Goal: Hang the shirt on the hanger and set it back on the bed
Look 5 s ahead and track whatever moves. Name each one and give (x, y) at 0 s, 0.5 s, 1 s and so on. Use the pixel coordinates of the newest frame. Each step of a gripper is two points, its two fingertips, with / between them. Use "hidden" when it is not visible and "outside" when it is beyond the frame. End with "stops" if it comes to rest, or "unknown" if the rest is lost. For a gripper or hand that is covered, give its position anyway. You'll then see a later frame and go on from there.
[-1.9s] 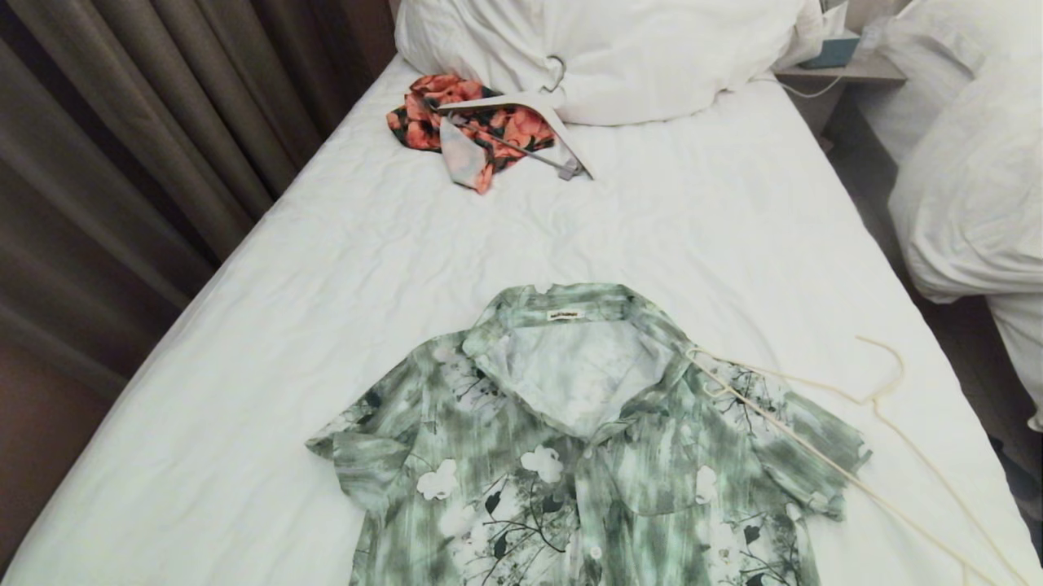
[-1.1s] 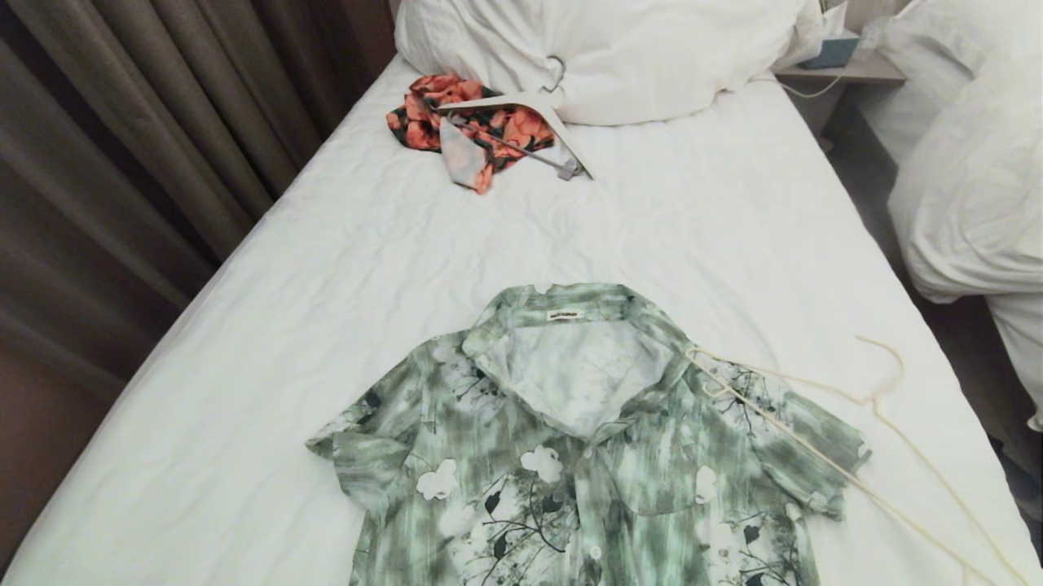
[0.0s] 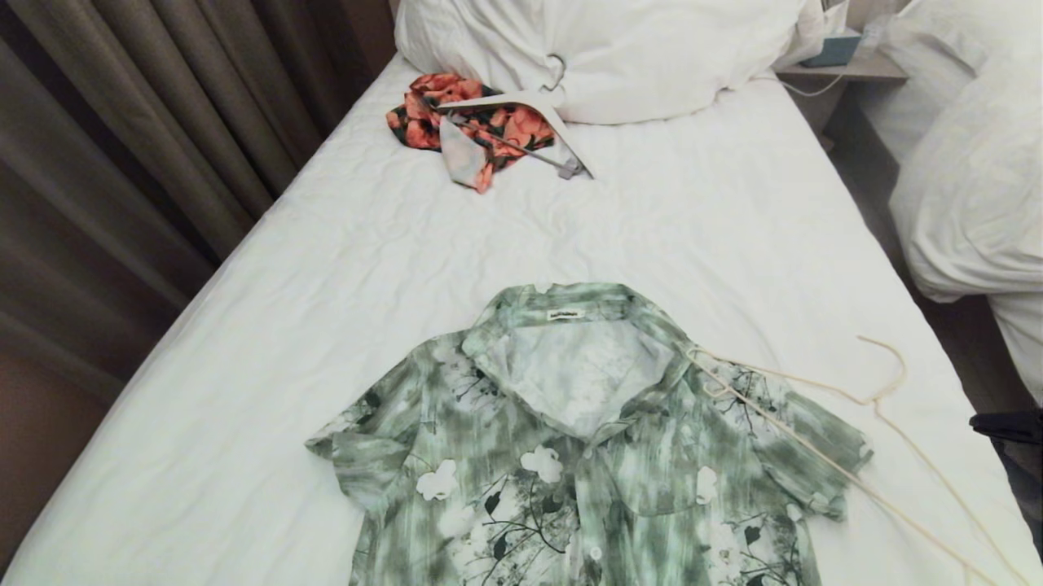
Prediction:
cream wire hanger: (870, 446) (870, 446) (870, 446) (870, 446) (870, 446) (870, 446) (868, 446) (869, 444) (874, 434) (890, 403) (901, 383)
robot's right gripper: (978, 427)/(979, 428) (974, 483)/(975, 484) (971, 492)/(972, 493) (966, 477)/(975, 495) (945, 455)/(940, 473) (920, 443)/(906, 463) (894, 446)/(881, 460) (882, 442)/(870, 452) (885, 440)/(884, 440) (909, 408)/(908, 408) (930, 392)/(929, 390)

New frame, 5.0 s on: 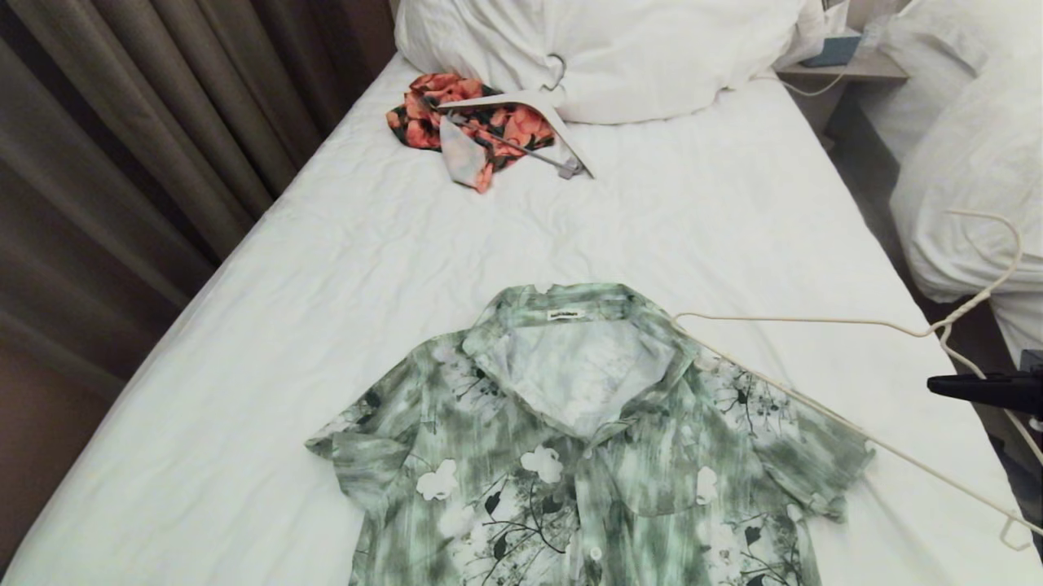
cream wire hanger: (901, 383) (898, 378) (916, 361) (917, 349) (908, 332) (902, 328) (893, 328) (883, 329) (880, 332) (867, 332) (864, 337)
robot's left gripper: outside outside outside outside (230, 510)/(231, 511) (404, 423)/(405, 423) (455, 396)/(480, 397) (461, 389)/(510, 390) (446, 401)/(506, 406) (469, 384)/(534, 389) (474, 369)/(522, 370)
robot's right gripper: (930, 392)/(929, 390) (922, 392)/(920, 389) (957, 375)/(955, 371) (964, 363)/(961, 358) (952, 342)/(949, 338) (937, 337)/(935, 333) (923, 340)/(921, 336) (916, 342)/(914, 339) (912, 344)/(910, 341) (904, 347)/(902, 344) (900, 351)/(899, 348)

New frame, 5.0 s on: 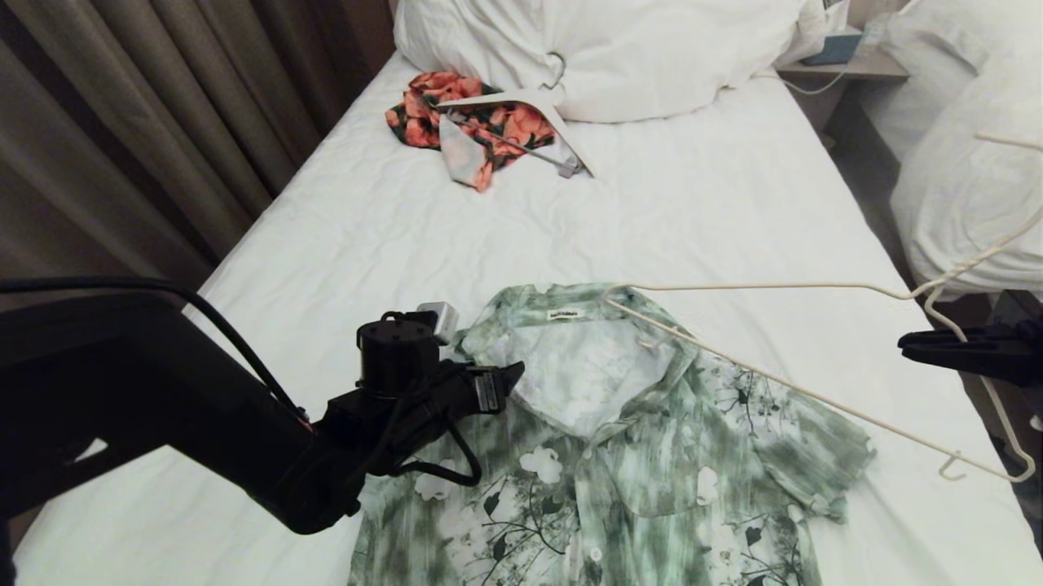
green floral shirt: (587, 472) (587, 471) (587, 467) (590, 466) (600, 468) (623, 473) (649, 478) (660, 480) (660, 480) (660, 480) (651, 477)
cream wire hanger: (864, 337) (849, 341) (818, 353) (792, 354) (761, 358) (749, 362) (744, 365) (750, 367) (764, 369) (778, 371) (760, 358)
robot's left gripper: (474, 369)/(522, 370) (496, 365)/(498, 365) (497, 329)/(498, 329) (523, 308)/(525, 308) (554, 293)/(556, 293) (683, 294)/(685, 295) (786, 319)/(789, 321) (869, 369)/(872, 371) (843, 376)/(888, 399) (809, 407)/(939, 489) (768, 480)/outside
robot's right gripper: (900, 351)/(899, 348) (889, 355)/(887, 352) (853, 372)/(851, 368) (825, 370)/(823, 366) (789, 375)/(787, 372) (788, 375)/(786, 372) (786, 380)/(784, 376) (777, 397)/(774, 392) (778, 400)/(775, 395) (780, 389)/(778, 385) (785, 374)/(782, 370)

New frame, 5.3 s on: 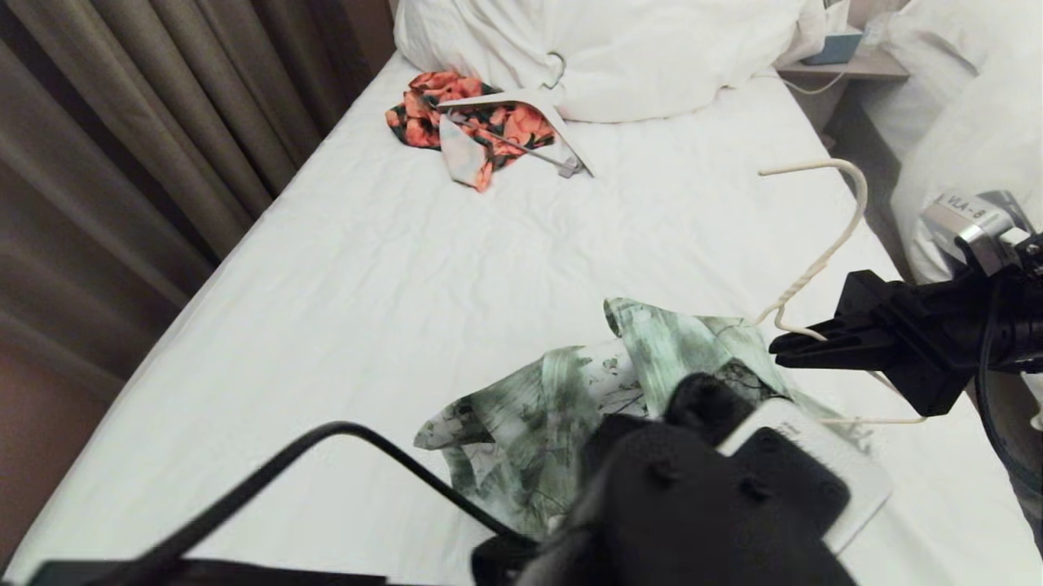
cream wire hanger: (746, 348) (729, 365) (711, 381) (704, 387) (703, 389) (701, 393) (699, 396) (695, 395) (685, 393) (667, 385) (657, 359)
robot's left gripper: (714, 509)/outside (431, 473)/(433, 476) (389, 400)/(425, 469) (516, 375)/(598, 482) (565, 376)/(660, 484) (597, 398)/(650, 458) (619, 425)/(626, 433) (616, 424)/(623, 432) (613, 426)/(620, 434) (602, 420)/(607, 426) (606, 407)/(612, 414)
robot's right gripper: (773, 360)/(771, 356) (746, 385)/(743, 380) (739, 405)/(736, 400) (737, 409)/(733, 404) (738, 412)/(734, 406) (736, 412)/(732, 406) (738, 411)/(734, 405) (733, 405)/(729, 399) (742, 422)/(720, 388) (769, 461)/(707, 363) (860, 385)/(788, 305)

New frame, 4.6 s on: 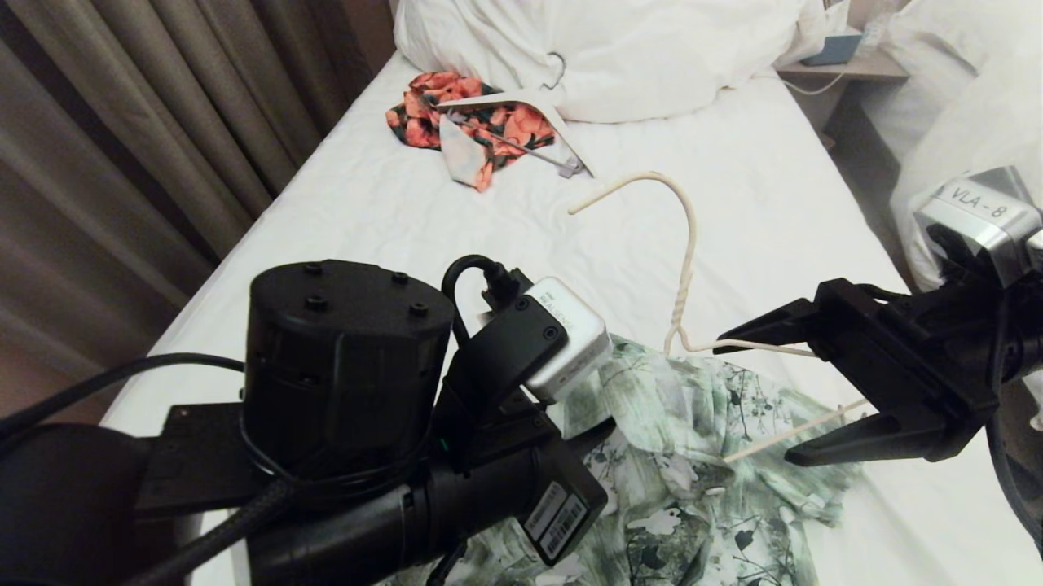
green floral shirt: (631, 483) (629, 482) (617, 471) (598, 458) (579, 448) (570, 444) (568, 443) (565, 442) stops
cream wire hanger: (663, 383) (656, 354) (628, 301) (587, 251) (559, 225) (555, 216) (550, 211) (545, 206) stops
robot's left gripper: (601, 417)/(606, 424) (606, 405)/(612, 412) (595, 360)/(602, 366) (557, 334)/(564, 339) (529, 303)/(536, 308) (534, 306)/(541, 310) (533, 305)/(540, 309) (525, 299)/(533, 303) stops
robot's right gripper: (780, 459)/(713, 355) (882, 358)/(815, 293) (899, 344)/(884, 313) (905, 353)/(902, 347) (828, 337)/(829, 337) (721, 372)/(722, 373) (687, 389)/(687, 389) (665, 387)/(696, 390) (640, 375)/(682, 381) (618, 384)/(667, 388) (605, 384)/(655, 385)

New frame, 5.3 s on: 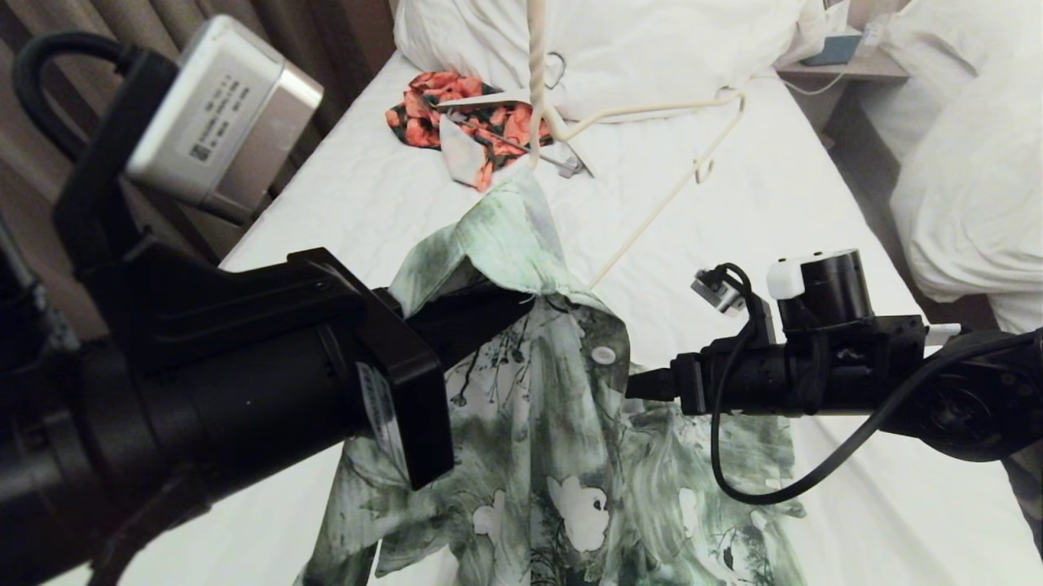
green floral shirt: (557, 439) (558, 439) (559, 439) (565, 440) (592, 446) (624, 455) (645, 456) (661, 453) (668, 436) (664, 407) (655, 384)
cream wire hanger: (539, 199) (539, 202) (539, 205) (547, 212) (580, 245) (618, 294) (637, 323) (650, 336) (649, 330) (638, 291) (627, 238)
robot's left gripper: (521, 294)/(528, 298) (519, 291)/(526, 296) (516, 288)/(524, 293) (531, 299)/(538, 303) (575, 348)/(582, 352) (597, 382)/(604, 387) (606, 403)/(613, 408) (613, 417)/(620, 422) (615, 415)/(622, 420) (618, 384)/(625, 389) (640, 326)/(648, 329)
robot's right gripper: (603, 392)/(654, 391) (609, 392)/(643, 391) (627, 382)/(628, 382) (675, 349)/(676, 349) (720, 314)/(721, 315) (737, 294)/(738, 294) (758, 280)/(759, 280) (767, 264)/(768, 265) (769, 225)/(770, 225) (735, 160)/(735, 161) (704, 104)/(705, 105)

